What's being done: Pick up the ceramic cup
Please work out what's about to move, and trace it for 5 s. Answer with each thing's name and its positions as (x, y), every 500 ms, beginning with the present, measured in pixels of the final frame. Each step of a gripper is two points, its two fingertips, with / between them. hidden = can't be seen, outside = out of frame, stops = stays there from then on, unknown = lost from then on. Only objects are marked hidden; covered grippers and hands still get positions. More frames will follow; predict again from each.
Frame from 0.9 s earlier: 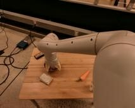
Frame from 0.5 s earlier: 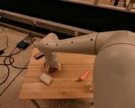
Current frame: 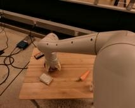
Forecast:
white ceramic cup: (53, 62) (53, 62) (53, 62) (53, 62) (53, 62) (53, 62) (53, 62) (53, 62) (53, 62) (52, 60) (53, 55)
robot's right gripper: (47, 71)/(60, 70) (47, 71)/(60, 70) (47, 71)/(60, 70) (47, 71)/(60, 70) (47, 69)/(60, 67) (49, 64)/(61, 62) (52, 61)/(63, 59) (53, 61)/(63, 60) (55, 62)/(61, 61) (56, 59)/(57, 59) (58, 54)/(59, 55)

